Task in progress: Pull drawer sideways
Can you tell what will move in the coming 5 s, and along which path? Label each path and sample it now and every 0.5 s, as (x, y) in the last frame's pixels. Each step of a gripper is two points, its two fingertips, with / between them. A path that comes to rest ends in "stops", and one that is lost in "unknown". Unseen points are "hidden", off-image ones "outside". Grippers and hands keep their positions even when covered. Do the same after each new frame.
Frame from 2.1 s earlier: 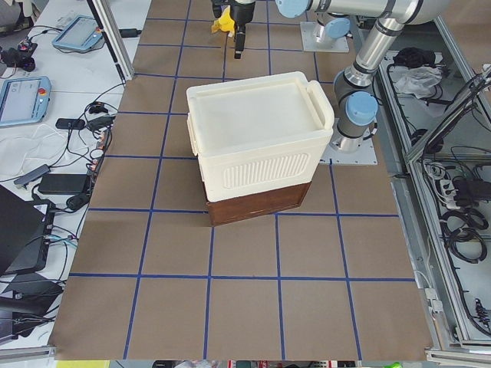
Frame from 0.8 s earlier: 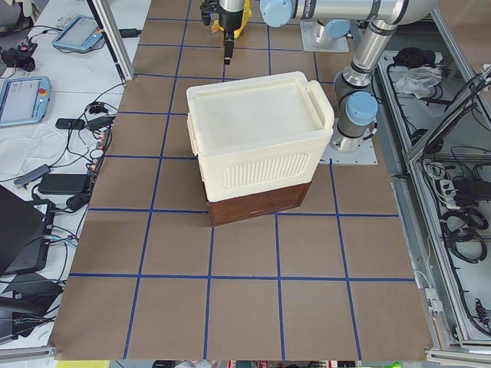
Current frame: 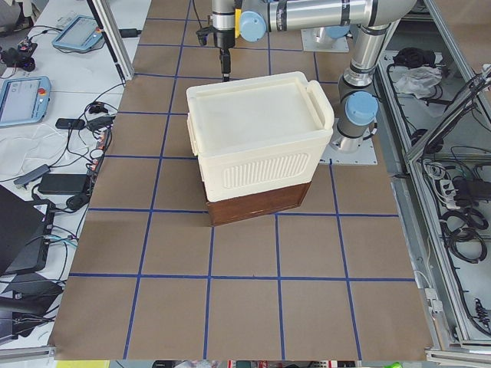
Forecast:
robot's left gripper: (227, 85)/(225, 76) (237, 104)/(237, 101) (240, 110)/(243, 112) (237, 114)/(242, 119) (238, 119)/(242, 125) (239, 124)/(242, 130) (242, 127)/(245, 133) (244, 128)/(247, 134) (244, 130)/(246, 136) stops

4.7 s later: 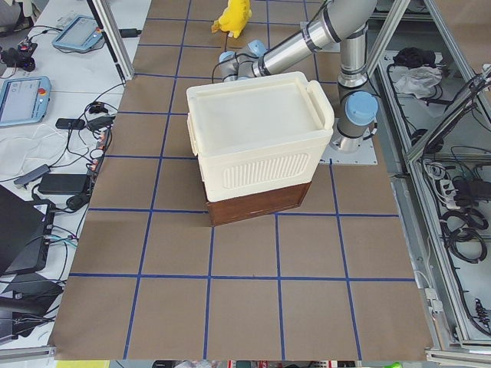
robot's left gripper: (243, 133)/(245, 137) (244, 134)/(245, 137) (244, 135)/(245, 137) (243, 134)/(244, 136) (243, 133)/(243, 134) (240, 128)/(241, 129) (239, 121)/(240, 123) (237, 114)/(237, 115) (236, 112)/(237, 113) (235, 108)/(238, 112) (227, 99)/(230, 102)

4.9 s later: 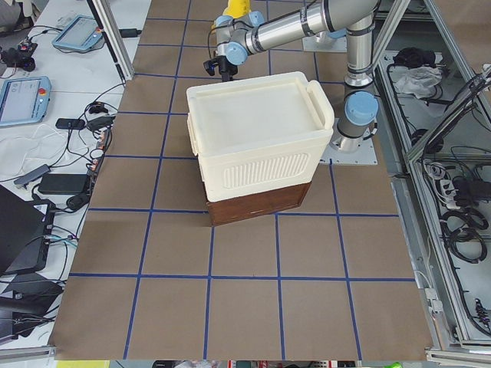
robot's left gripper: (229, 102)/(232, 106) (226, 88)/(229, 86) (230, 71)/(230, 60) (234, 57)/(232, 43) (235, 55)/(232, 40) (235, 56)/(232, 41) stops

